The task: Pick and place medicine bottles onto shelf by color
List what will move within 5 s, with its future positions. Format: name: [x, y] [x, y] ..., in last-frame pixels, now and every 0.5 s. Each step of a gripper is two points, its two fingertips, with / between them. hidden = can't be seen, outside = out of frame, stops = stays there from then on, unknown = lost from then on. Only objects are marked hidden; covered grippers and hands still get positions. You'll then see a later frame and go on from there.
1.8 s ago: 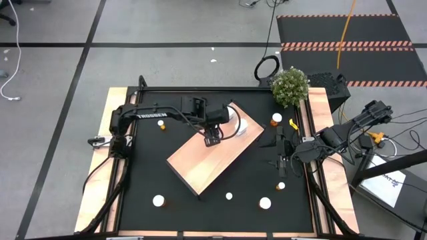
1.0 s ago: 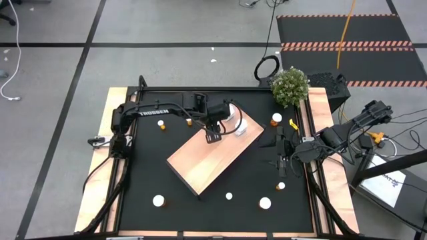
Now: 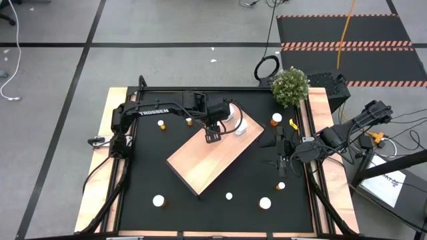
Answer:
left gripper: [218, 116]/[216, 130] [215, 112]/[214, 127] [209, 108]/[210, 123] [190, 106]/[195, 119] [168, 97]/[175, 109] [169, 95]/[175, 106] [172, 96]/[178, 107] stops
right gripper: [259, 147]/[268, 163] [259, 147]/[268, 163] [260, 146]/[267, 162] [266, 141]/[269, 155] [277, 131]/[274, 145] [274, 125]/[273, 139] [272, 118]/[271, 132] [271, 115]/[270, 129] stops

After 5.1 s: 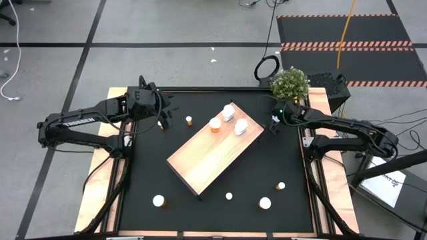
large orange bottle with white cap: [276, 119] [276, 119] [275, 120] [274, 121] [274, 122] [274, 122] [273, 122] [271, 115] [270, 108] [260, 109] [245, 115]
right gripper: [269, 113]/[268, 127] [268, 113]/[267, 127] [269, 114]/[267, 127] [269, 116]/[268, 127] [270, 117]/[270, 127] [270, 117]/[270, 127] [270, 117]/[270, 127] [269, 110]/[269, 120] [268, 102]/[268, 112] [260, 103]/[259, 113] [247, 109]/[244, 120]

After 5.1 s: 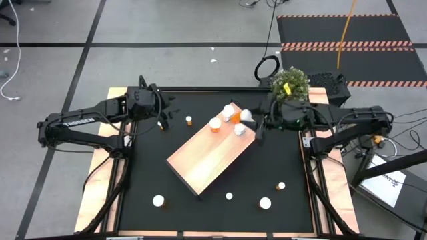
large orange bottle with white cap: [242, 117] [235, 124] [228, 131] [225, 134] [225, 135] hidden hidden hidden [227, 137] stops
left gripper: [175, 98]/[180, 110] [177, 101]/[181, 113] [178, 103]/[181, 115] [178, 104]/[181, 116] [178, 104]/[181, 116] [178, 104]/[181, 116] [178, 104]/[181, 116] [178, 104]/[182, 116] [178, 105]/[182, 117] [174, 108]/[179, 120] [172, 116]/[176, 127]
right gripper: [244, 111]/[241, 121] [236, 118]/[233, 128] [227, 125]/[225, 135] [225, 129]/[223, 139] [225, 130]/[223, 140] [227, 131]/[225, 141] [227, 130]/[225, 141] [228, 129]/[225, 143] [234, 129]/[229, 144] [241, 142]/[240, 161] [240, 146]/[240, 166]

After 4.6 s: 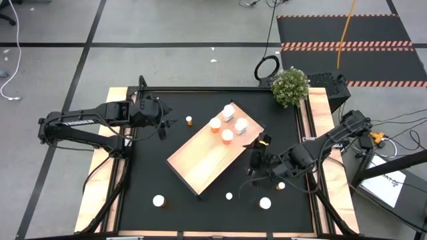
left gripper: [173, 109]/[178, 121] [172, 117]/[176, 129] [170, 125]/[174, 137] [165, 121]/[168, 133] [161, 117]/[165, 129] [158, 117]/[163, 128] [159, 118]/[164, 128] [159, 120]/[163, 127] [160, 120]/[163, 126] [160, 119]/[163, 126] [167, 121]/[169, 127]
right gripper: [243, 146]/[243, 166] [239, 146]/[239, 165] [235, 147]/[236, 165] [233, 147]/[232, 164] [232, 145]/[231, 162] stops

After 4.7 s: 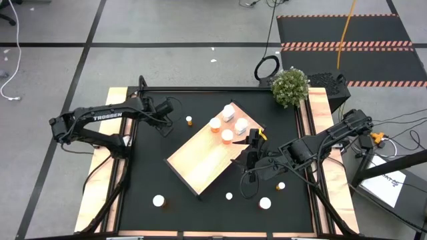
small amber bottle with white cap: hidden hidden hidden [195, 133] [201, 132] stops
left gripper: [160, 119]/[163, 125] [172, 122]/[173, 128] [183, 125]/[183, 132] [195, 128]/[193, 135] [201, 128]/[200, 134] [204, 128]/[203, 135] [204, 128]/[203, 135] [204, 129]/[203, 136] [200, 129]/[199, 137] [194, 128]/[192, 139] [187, 128]/[185, 140]
right gripper: [232, 143]/[230, 159] [232, 143]/[231, 159] [233, 143]/[232, 159] [234, 143]/[233, 159] [237, 146]/[236, 164] [238, 148]/[238, 166] [238, 148]/[238, 166] [238, 149]/[238, 167] [244, 155]/[244, 173] [255, 167]/[255, 182] [265, 178]/[266, 192]

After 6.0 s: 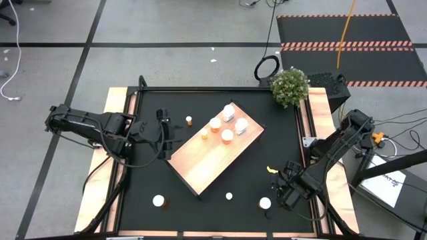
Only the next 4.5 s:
small amber bottle with white cap: hidden hidden hidden hidden [258, 177] [251, 171] [240, 163] [231, 154] [225, 144] [215, 139]
right gripper: [272, 183]/[280, 193] [275, 183]/[280, 190] [275, 183]/[279, 190] [272, 182]/[276, 188] [262, 175]/[265, 182] [252, 167]/[255, 173] [243, 159]/[245, 165] [234, 151]/[234, 157] [228, 141]/[229, 147] [217, 135]/[218, 142]

